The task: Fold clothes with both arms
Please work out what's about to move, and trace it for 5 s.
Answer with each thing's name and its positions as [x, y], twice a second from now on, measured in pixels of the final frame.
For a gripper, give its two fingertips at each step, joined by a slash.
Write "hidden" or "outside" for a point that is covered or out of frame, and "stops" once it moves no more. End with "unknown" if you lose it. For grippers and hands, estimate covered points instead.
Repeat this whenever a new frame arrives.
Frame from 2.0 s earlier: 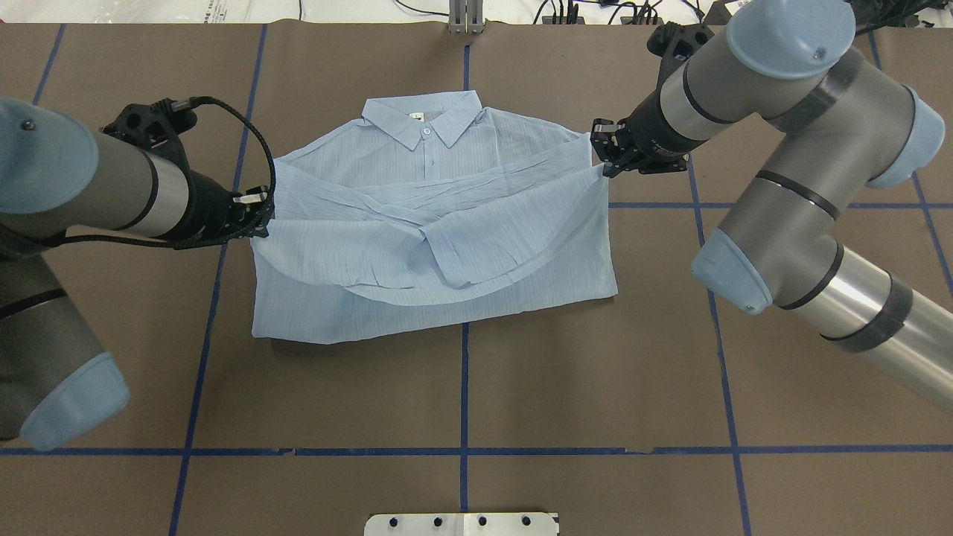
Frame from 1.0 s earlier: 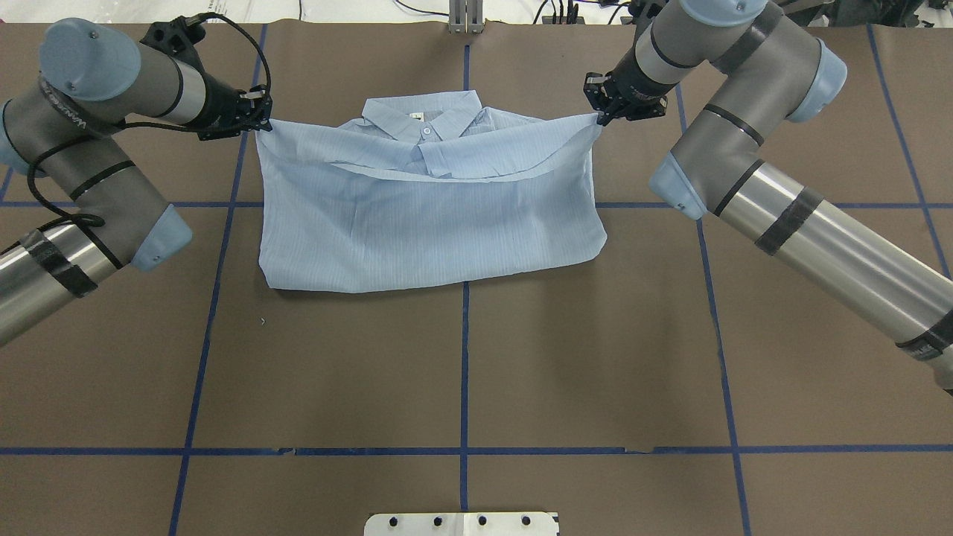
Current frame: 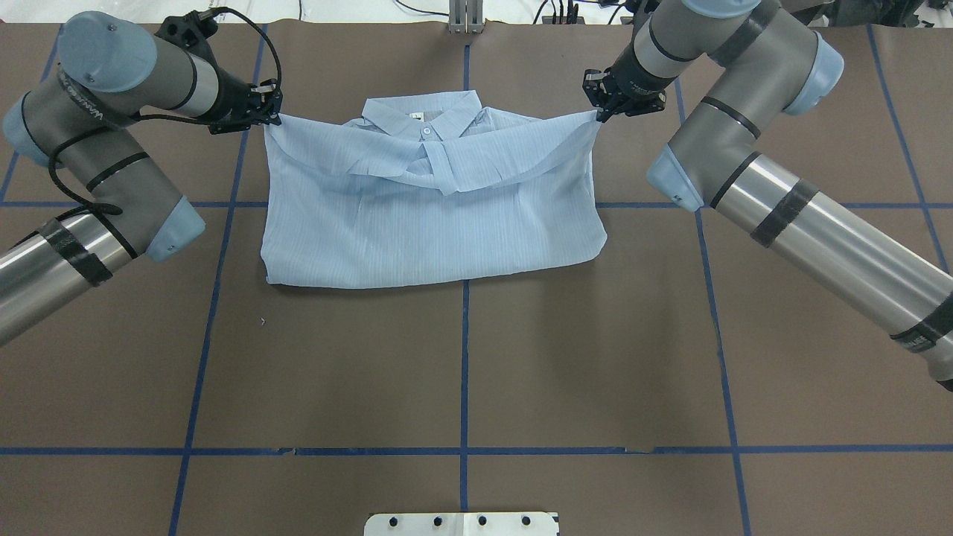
light blue collared shirt: [433, 195] [433, 198] [433, 198] [433, 198] [433, 198] [433, 198] [434, 198] [447, 209] [517, 263] [578, 316] [596, 363]
robot's left gripper: [277, 121]/[277, 121] [246, 121]/[271, 107] [205, 127]/[252, 103] [202, 126]/[251, 102] [201, 127]/[250, 102] [198, 130]/[247, 106] [196, 131]/[245, 106] stops
robot's right gripper: [601, 117]/[601, 117] [585, 120]/[606, 126] [574, 165]/[623, 174] [591, 242]/[642, 247] [582, 252]/[627, 255] [577, 242]/[612, 244] [590, 239]/[593, 240] [600, 248]/[601, 248] [687, 304]/[688, 304] [738, 448]/[738, 448] outside

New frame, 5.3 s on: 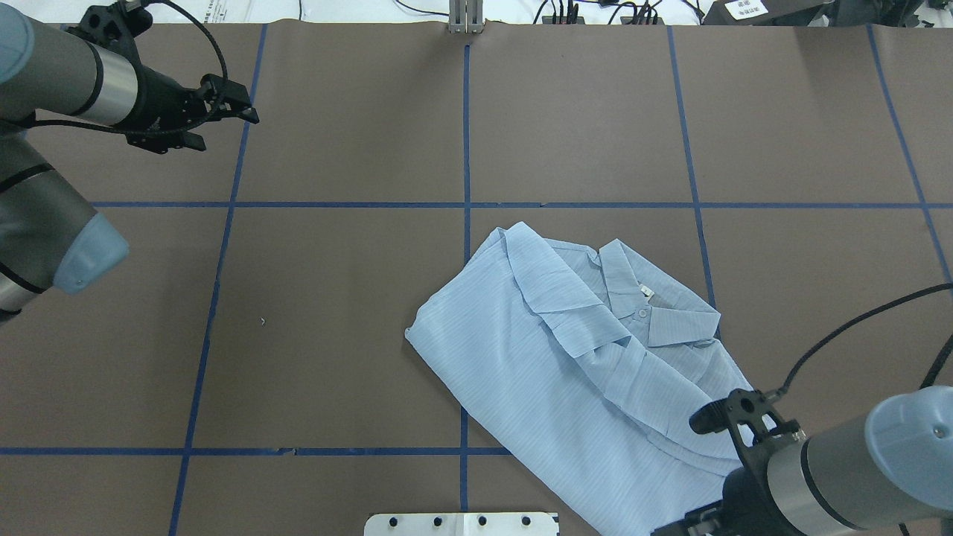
light blue collared shirt: [606, 387] [606, 387] [606, 387] [607, 387] [608, 387] [600, 381] [544, 346] [485, 290] [472, 267] stops
robot's left gripper: [208, 145]/[257, 120] [321, 242]/[370, 216] [398, 327]/[447, 304] [402, 342]/[447, 324] [419, 336]/[428, 332] [411, 303]/[412, 302] [368, 210]/[369, 209] [387, 130]/[388, 130] [385, 103]/[386, 103] [341, 77]/[368, 66] [247, 87]/[295, 72]
robot's right gripper: outside/[699, 529] [600, 384]/[658, 373] [621, 306]/[679, 303] [618, 300]/[676, 298] [618, 300]/[675, 297] [618, 300]/[676, 298] [612, 298]/[669, 296] [604, 293]/[660, 291] [600, 293]/[656, 292] [562, 283]/[619, 281] [508, 286]/[566, 280]

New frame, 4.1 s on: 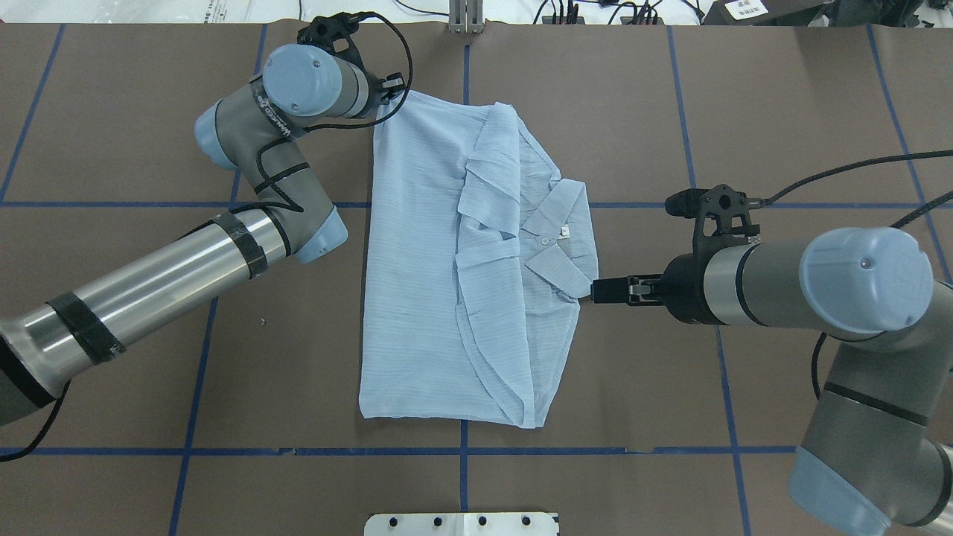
robot's left gripper: [382, 99]/[385, 98] [318, 77]/[350, 64] [231, 92]/[281, 79] [208, 107]/[259, 96] [207, 109]/[259, 98] [208, 111]/[260, 100] [209, 110]/[261, 98] [211, 111]/[262, 99] [212, 112]/[264, 101] [217, 113]/[268, 100] [222, 115]/[273, 101]
robot's right gripper: [593, 292]/[650, 290] [549, 279]/[606, 278] [499, 295]/[556, 287] [462, 314]/[516, 293] [450, 319]/[499, 293] [454, 337]/[502, 309] [462, 341]/[509, 312] [471, 333]/[517, 304] [487, 324]/[532, 294] [524, 309]/[570, 277] [641, 317]/[690, 285]

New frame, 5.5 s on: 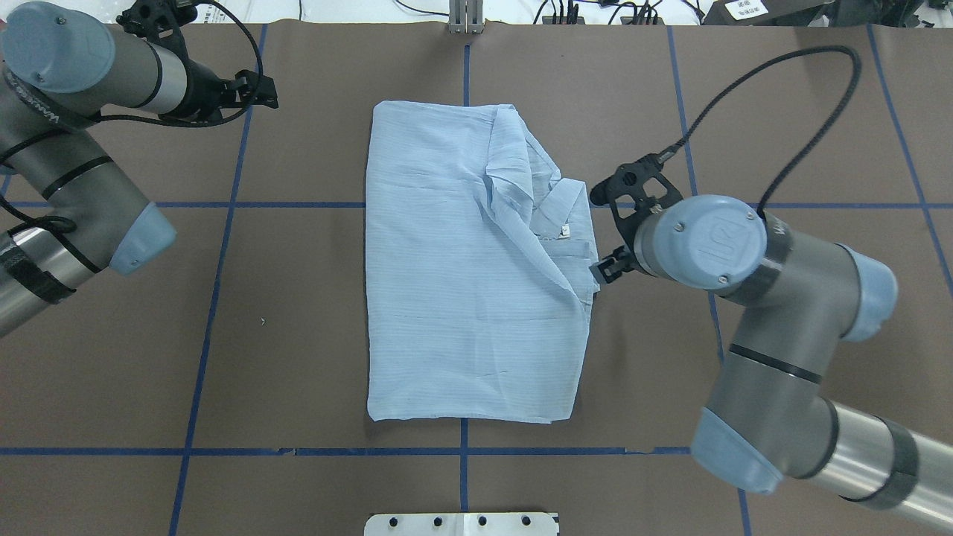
robot's left gripper: [223, 117]/[274, 102] [223, 117]/[274, 103] [222, 118]/[272, 104] [222, 118]/[273, 104] [224, 117]/[274, 103] [226, 118]/[276, 103] [230, 120]/[280, 106] [286, 208]/[336, 185] [356, 354]/[407, 326] [370, 393]/[418, 366] [385, 393]/[412, 378]
robot's right gripper: [613, 263]/[665, 231] [507, 217]/[557, 190] [481, 205]/[524, 184] [502, 198]/[514, 192] [540, 172]/[540, 172] [587, 173]/[601, 167] [563, 171]/[608, 152] [546, 193]/[598, 178] [541, 215]/[594, 206] stops

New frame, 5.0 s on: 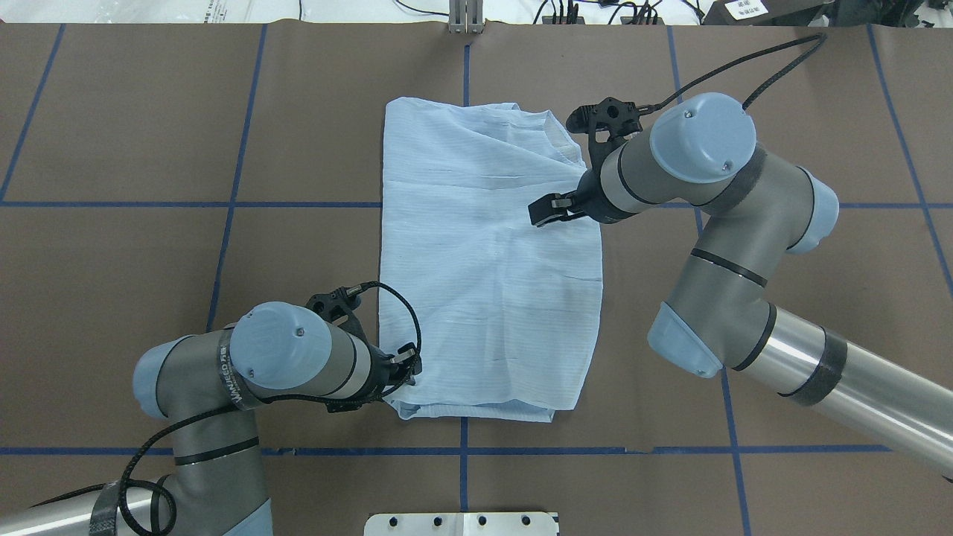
robot's left gripper: [385, 393]/[412, 378] [389, 396]/[414, 382] [394, 385]/[394, 385] [388, 384]/[389, 384] stops
robot's right gripper: [539, 220]/[593, 212] [539, 221]/[593, 213] [522, 245]/[576, 240] [485, 318]/[541, 325] [500, 358]/[554, 379] [511, 382]/[563, 410] [515, 392]/[568, 420] [516, 405]/[568, 431] stops

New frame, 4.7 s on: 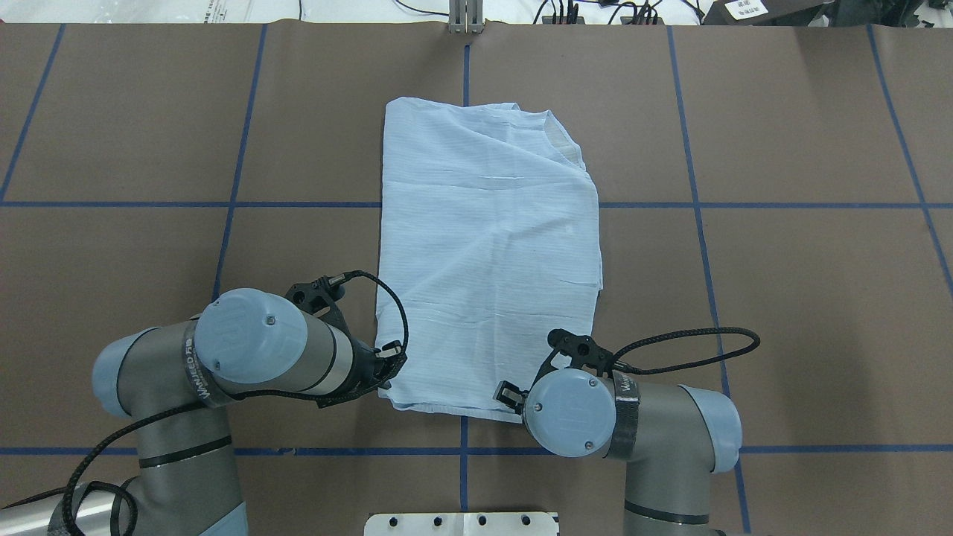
light blue collared shirt: [488, 261] [488, 261] [488, 261] [488, 261] [488, 261] [488, 264] [487, 271] [484, 293] [475, 352] [472, 336] [473, 315]
robot's left gripper: [386, 382]/[387, 382] [386, 382]/[386, 382] [385, 382]/[386, 381] [385, 382]/[385, 382] [384, 382]/[385, 382] [385, 382]/[385, 381] [390, 383]/[390, 383] [390, 451]/[391, 451] [376, 504]/[376, 504] [359, 402]/[360, 402] [362, 284]/[362, 283]
robot's right gripper: [517, 401]/[569, 427] [518, 405]/[567, 430] [518, 404]/[563, 426] [521, 400]/[559, 419] [531, 402]/[545, 409] [534, 401]/[535, 402] [535, 397]/[536, 397] [541, 441]/[541, 441] [538, 467]/[539, 468] [530, 359]/[530, 360] [519, 246]/[520, 247]

